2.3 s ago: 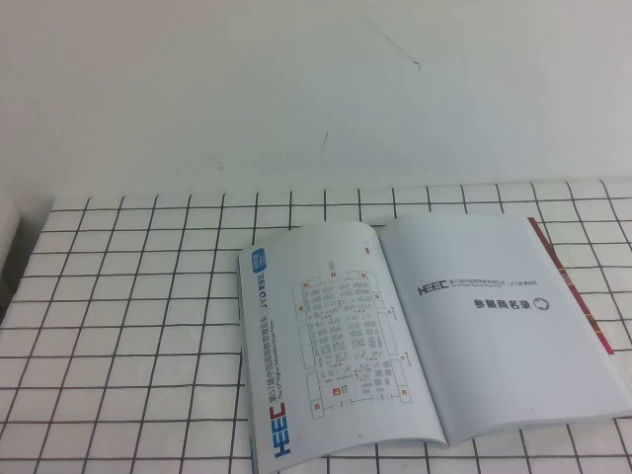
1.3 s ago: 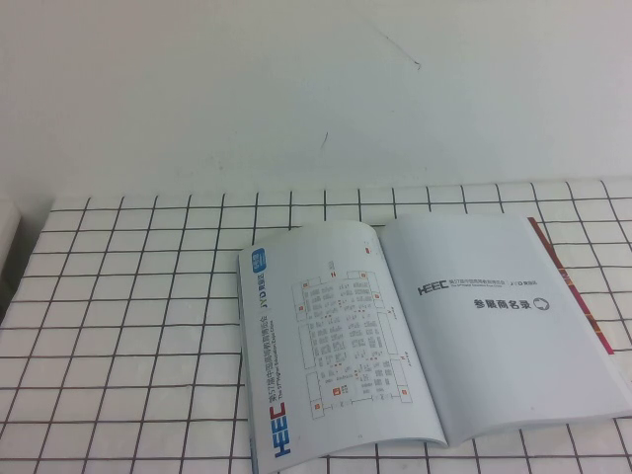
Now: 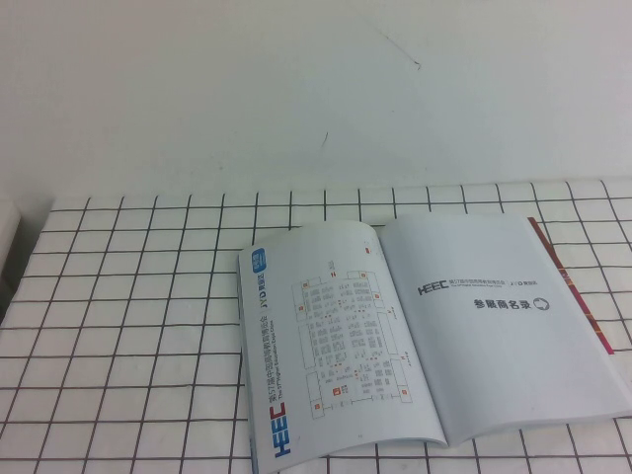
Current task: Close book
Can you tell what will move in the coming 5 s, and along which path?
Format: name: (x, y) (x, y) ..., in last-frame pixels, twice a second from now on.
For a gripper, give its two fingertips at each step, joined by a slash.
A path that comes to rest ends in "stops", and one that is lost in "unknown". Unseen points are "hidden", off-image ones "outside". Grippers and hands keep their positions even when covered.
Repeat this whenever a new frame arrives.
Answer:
HEEC catalogue book: (419, 332) (419, 332) (419, 332) (419, 332) (419, 332) (419, 332) (419, 332) (423, 330) (426, 327) (458, 319) (478, 313)
left gripper: outside outside outside (16, 359)/(10, 376) (166, 295)/(171, 314) (219, 314)/(225, 337) (266, 305)/(266, 335) (283, 314)/(278, 345) (286, 306)/(281, 335) (257, 288)/(256, 319) (295, 256)/(299, 285)
right gripper: outside outside outside outside (583, 302)/(591, 324) (495, 332)/(504, 350) (450, 312)/(459, 337) (441, 319)/(453, 347) (440, 326)/(453, 355) stops

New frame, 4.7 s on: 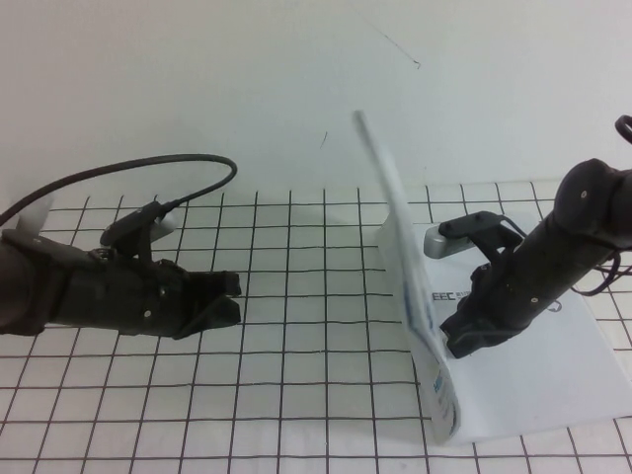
HEEC catalogue book: (479, 315) (478, 311) (481, 310) (498, 312) (504, 323) stops
left gripper: (238, 282)/(239, 315) (332, 239)/(339, 264) (378, 201)/(388, 227) (378, 207)/(391, 234) (333, 249)/(324, 270) (154, 302)/(153, 324) (76, 379)/(90, 393) (68, 378)/(83, 392) (51, 386)/(67, 401) outside outside
right gripper: (441, 327)/(454, 355) (439, 328)/(451, 355) (453, 310)/(465, 335) (511, 238)/(524, 255) outside outside outside outside outside outside outside

